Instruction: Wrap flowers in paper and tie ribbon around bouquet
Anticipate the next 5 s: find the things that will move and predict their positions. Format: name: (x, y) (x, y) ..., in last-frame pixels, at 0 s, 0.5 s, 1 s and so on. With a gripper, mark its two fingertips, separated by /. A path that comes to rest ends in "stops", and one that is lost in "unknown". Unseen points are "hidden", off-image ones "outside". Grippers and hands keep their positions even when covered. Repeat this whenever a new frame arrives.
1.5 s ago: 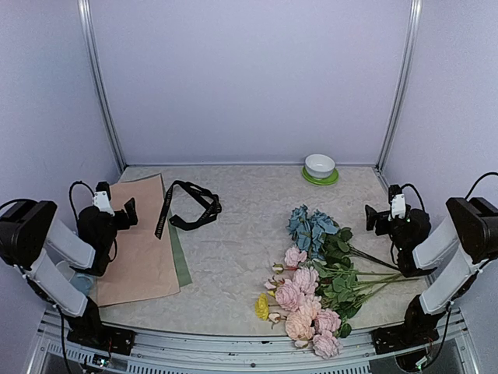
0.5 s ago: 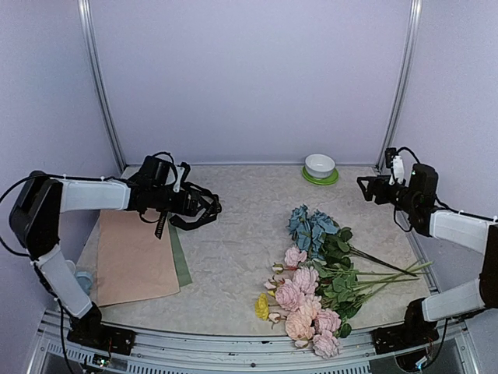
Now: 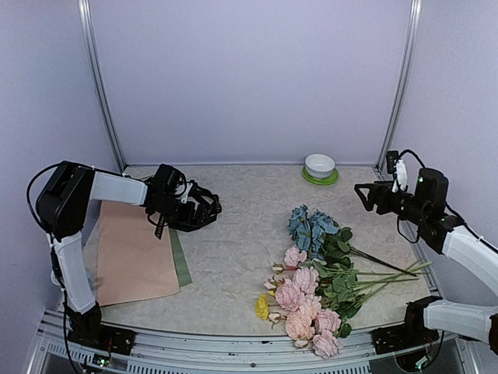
black ribbon: (191, 206) (203, 207) (214, 208) (220, 206) (221, 205) (233, 204) (273, 204) (322, 206) (370, 207) (366, 211) (359, 214)
robot's left gripper: (187, 221)/(209, 222) (226, 225)/(239, 229) (263, 216)/(275, 227) (181, 207)/(205, 212) (177, 253)/(203, 262) (171, 255)/(198, 263) (171, 258)/(198, 266) (172, 258)/(199, 267) (167, 266)/(195, 273) (163, 284)/(193, 292) (164, 287)/(177, 288)
robot's right gripper: (355, 187)/(373, 183) (356, 188)/(372, 186) (325, 181)/(341, 178) (241, 209)/(264, 195) (248, 254)/(264, 238) (277, 225)/(277, 224) (375, 64)/(375, 64) (455, 61)/(455, 61) (405, 86)/(409, 87) (305, 187)/(335, 176) (257, 223)/(284, 205)

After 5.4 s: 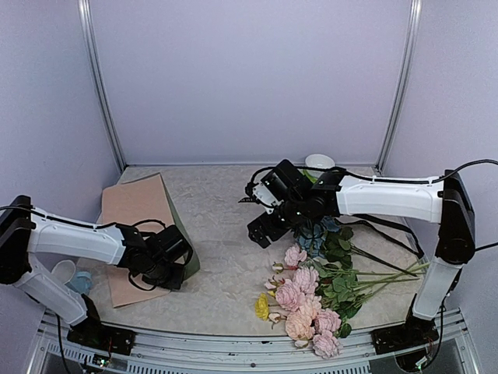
green and peach wrapping paper: (145, 240) (173, 244) (195, 224) (179, 196) (176, 191) (173, 186) (173, 182) (188, 181) (204, 180) (219, 177) (229, 158)
robot's left gripper: (175, 281)/(175, 281) (200, 262)/(200, 262) (199, 190)/(199, 190) (184, 146)/(184, 146) (169, 135)/(169, 135) (167, 130)/(167, 130) (165, 115)/(165, 115) (153, 112)/(153, 112) (157, 128)/(157, 128) (159, 152)/(159, 152) (154, 142)/(154, 142)
robot's right gripper: (250, 237)/(274, 219) (223, 246)/(244, 234) (244, 229)/(266, 216) (252, 246)/(258, 209) (252, 221)/(253, 218) (245, 197)/(246, 194) (240, 228)/(243, 214) (251, 179)/(252, 178) (305, 121)/(306, 121) (299, 161)/(299, 161) (306, 138)/(306, 138)

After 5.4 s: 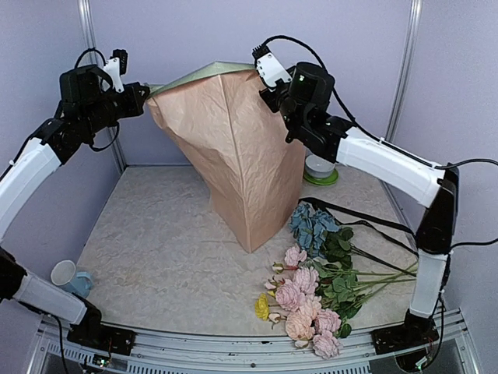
green and peach wrapping paper: (238, 140) (227, 98) (212, 148) (204, 180) (201, 204) (205, 216) (205, 226) (204, 236) (204, 237) (208, 228) (209, 225)
robot's left gripper: (148, 90)/(148, 90) (135, 52)/(135, 52) (129, 149)/(129, 149) (108, 184)/(123, 177) (91, 171)/(117, 160) (147, 247)/(171, 244) (145, 242)/(171, 241) (135, 214)/(160, 214) (154, 235)/(177, 239) (154, 236)/(177, 238) (149, 215)/(178, 220)
robot's right gripper: (278, 73)/(278, 72) (300, 30)/(300, 29) (265, 152)/(265, 152) (231, 218)/(231, 218) (228, 252)/(228, 251) (227, 267)/(227, 267) (201, 288)/(208, 280) (199, 245)/(214, 228) (249, 227)/(266, 216) (261, 231)/(277, 220) (275, 173)/(293, 162)

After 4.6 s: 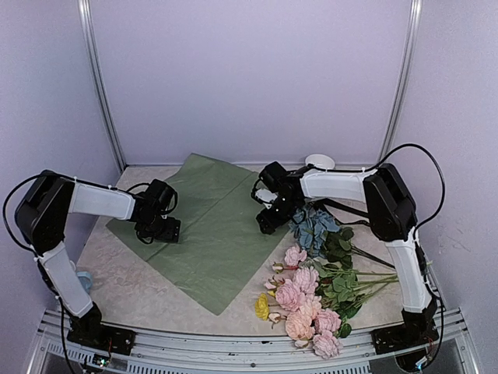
blue flower bunch: (326, 236) (326, 236) (326, 236) (329, 212) (337, 148) (346, 84) (265, 90) (216, 94) (182, 119) (186, 158) (189, 178)
robot's left gripper: (153, 234)/(176, 236) (148, 205)/(177, 210) (119, 180)/(147, 175) (136, 181)/(164, 180) (133, 180)/(161, 179) (143, 176)/(169, 178) (211, 187)/(222, 206) (221, 199)/(221, 201) (193, 196)/(194, 196) (192, 213)/(193, 212) (188, 221)/(201, 213)
robot's right gripper: (263, 231)/(278, 220) (292, 170)/(311, 158) (354, 258)/(371, 236) (365, 265)/(370, 257) (373, 237)/(374, 236) (361, 146)/(362, 146) (221, 171)/(222, 170) (201, 166)/(202, 165) (224, 173)/(251, 160) (243, 189)/(272, 176) (280, 197)/(306, 181)

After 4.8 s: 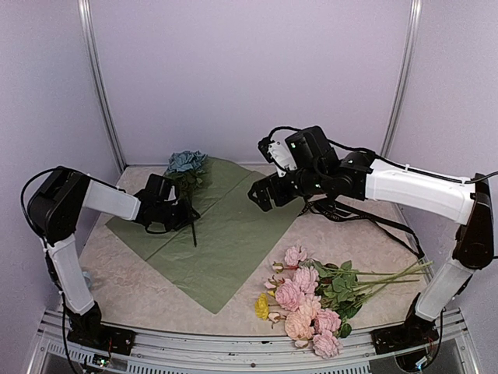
pink rose stem with white bud: (317, 266) (317, 266) (319, 263) (327, 243) (337, 204) (374, 103) (292, 107) (244, 116) (192, 149) (174, 170) (182, 173)
robot's left gripper: (192, 220)/(199, 216) (182, 219)/(201, 210) (180, 194)/(202, 188) (181, 199)/(203, 196) (180, 200)/(203, 196) (193, 180)/(216, 186) (241, 190)/(255, 216) (247, 209)/(247, 209) (196, 185)/(196, 184) (182, 206)/(183, 206) (188, 210)/(193, 206)
robot's right gripper: (250, 195)/(278, 181) (315, 223)/(333, 201) (338, 277)/(342, 258) (330, 274)/(330, 272) (344, 221)/(345, 220) (378, 110)/(379, 109) (265, 148)/(265, 147) (247, 145)/(247, 144) (262, 151)/(285, 138) (274, 176)/(301, 164) (288, 190)/(314, 175)

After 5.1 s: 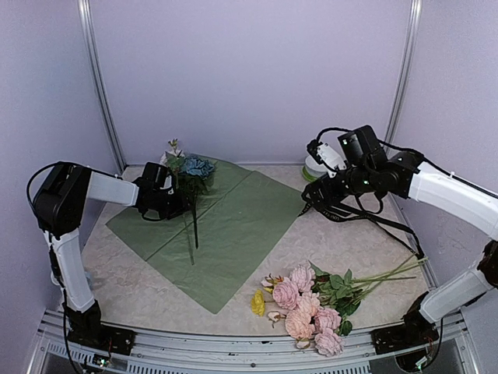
pink rose stem with white bud: (178, 173) (165, 188) (157, 196) (162, 194) (169, 190) stops
pink rose stem with peach bud: (314, 284) (314, 284) (314, 284) (314, 286) (314, 287) (314, 285) (315, 261) (314, 191) (294, 106) (276, 81) (241, 119)
yellow flower stem: (317, 289) (317, 289) (317, 289) (317, 289) (317, 289) (317, 289) (315, 280) (314, 276) stops
robot's left gripper: (184, 211)/(194, 206) (173, 212)/(189, 206) (167, 203)/(181, 199) (169, 210)/(181, 206) (185, 204)/(197, 203) (175, 199)/(189, 197) (171, 190)/(187, 189) (177, 175)/(194, 175) (231, 182)/(243, 201) (243, 196)/(243, 196) (214, 201)/(214, 201)
robot's right gripper: (303, 196)/(328, 179) (342, 263)/(354, 236) (364, 282)/(369, 256) (357, 283)/(360, 264) (364, 284)/(366, 264) (359, 289)/(360, 274) (361, 271)/(361, 270) (365, 198)/(366, 196) (278, 154)/(279, 153) (239, 157)/(239, 157) (246, 170)/(268, 163)

